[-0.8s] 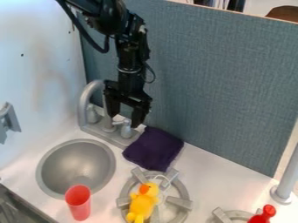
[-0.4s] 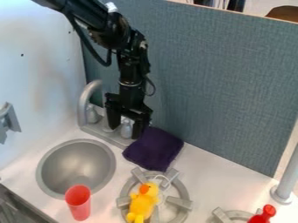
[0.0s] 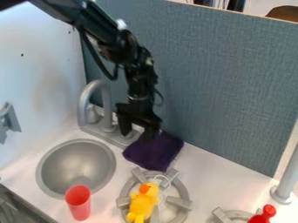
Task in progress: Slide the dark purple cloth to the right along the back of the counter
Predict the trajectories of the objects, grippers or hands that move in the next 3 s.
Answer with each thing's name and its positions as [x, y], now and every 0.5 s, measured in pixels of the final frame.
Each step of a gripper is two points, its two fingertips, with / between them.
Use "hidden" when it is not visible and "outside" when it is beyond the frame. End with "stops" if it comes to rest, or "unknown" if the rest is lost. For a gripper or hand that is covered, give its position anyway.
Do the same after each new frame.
dark purple cloth: [154, 149] [155, 149] [155, 149] [164, 154] [179, 161] [191, 164] [191, 164]
black robot gripper: [125, 135]/[147, 142] [131, 141]/[153, 148] [136, 146]/[160, 154] [149, 153]/[173, 161] [167, 162]/[192, 168] [184, 169]/[211, 178] [186, 174]/[213, 184]

